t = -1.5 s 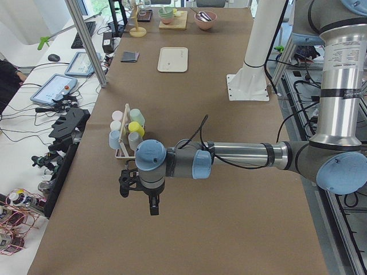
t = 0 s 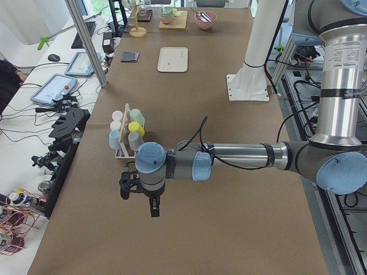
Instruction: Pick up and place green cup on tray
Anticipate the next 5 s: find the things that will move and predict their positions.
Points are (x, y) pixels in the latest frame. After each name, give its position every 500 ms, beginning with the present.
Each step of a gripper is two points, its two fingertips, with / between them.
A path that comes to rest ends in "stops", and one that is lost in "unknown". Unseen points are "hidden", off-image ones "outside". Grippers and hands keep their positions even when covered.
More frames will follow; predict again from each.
robot's left gripper: (156, 211)/(155, 189) (156, 211)/(155, 189) (156, 212)/(155, 189) (155, 211)/(155, 189) (155, 211)/(154, 189) (155, 211)/(155, 189) (153, 209)/(152, 187) (143, 182)/(142, 161) (142, 138)/(140, 122) (152, 107)/(154, 93) (152, 92)/(158, 84)
robot's right gripper: outside outside outside (190, 0)/outside (188, 0)/outside (179, 8)/(181, 5) (174, 24)/(176, 21) (173, 41)/(175, 38) (170, 48)/(172, 44) (170, 50)/(172, 47) (171, 50)/(172, 49)

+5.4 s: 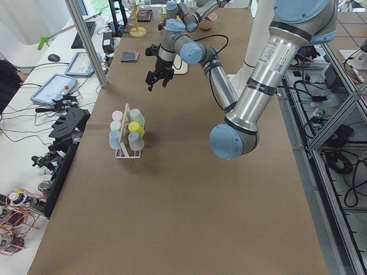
cream rectangular tray: (173, 61) (173, 62) (173, 63) (174, 66) (179, 72) (187, 79) (192, 83) (194, 84) (193, 85) (192, 85) (190, 85)
robot's left gripper: (150, 91)/(163, 88) (151, 90)/(165, 97) (151, 89)/(161, 102) (144, 95)/(151, 107) (142, 104)/(147, 117) (144, 111)/(149, 123) (144, 110)/(148, 122) (143, 109)/(147, 120) (142, 111)/(146, 121) (139, 112)/(143, 123) (136, 114)/(140, 125)
robot's right gripper: (172, 50)/(172, 50) (172, 50)/(172, 50) (171, 50)/(172, 50) (175, 50)/(175, 50) (183, 59)/(183, 58) (187, 64)/(187, 64) (191, 68)/(191, 68) (189, 69)/(189, 68) stops

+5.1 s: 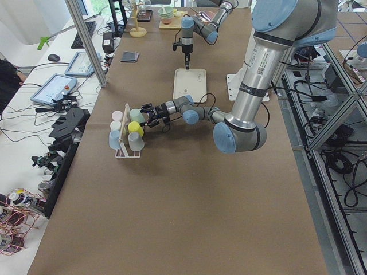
pale green cup: (137, 117) (137, 117) (136, 115) (134, 110) (131, 104) (133, 92) (136, 79) (145, 81) (159, 80) (172, 77) (181, 75)
robot's left gripper: (136, 114)/(140, 125) (136, 114)/(139, 125) (135, 114)/(138, 122) (133, 110)/(136, 118) (130, 101)/(132, 109) (131, 97)/(132, 106) (135, 75)/(136, 87) (142, 75)/(147, 85) (155, 77)/(164, 79) (170, 77)/(178, 74) (179, 76)/(187, 72)
robot's right gripper: (188, 70)/(188, 70) (186, 69)/(187, 68) (184, 68)/(185, 65) (173, 52)/(173, 47) (169, 27)/(169, 21) (176, 6)/(177, 1) (182, 3)/outside stops

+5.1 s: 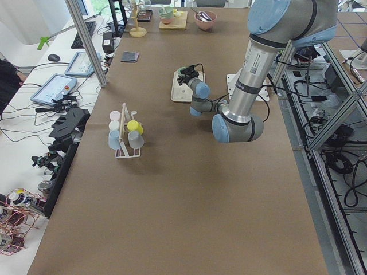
robot's left gripper: (180, 76)/(188, 72) (179, 77)/(188, 73) (179, 78)/(187, 74) (178, 80)/(186, 75) (178, 80)/(186, 75) (178, 78)/(186, 73) (178, 79)/(187, 73) (177, 79)/(188, 72) (173, 67)/(184, 60) (156, 57)/(166, 51) (122, 67)/(132, 61)

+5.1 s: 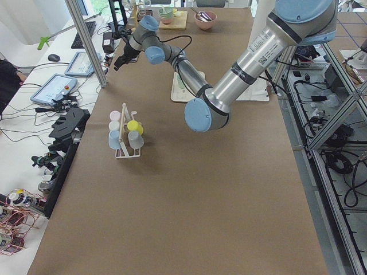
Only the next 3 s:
robot's left gripper: (116, 71)/(126, 65) (107, 108)/(117, 97) (115, 141)/(121, 125) (149, 178)/(152, 159) (174, 200)/(175, 179) (174, 207)/(172, 185) (171, 205)/(169, 183)

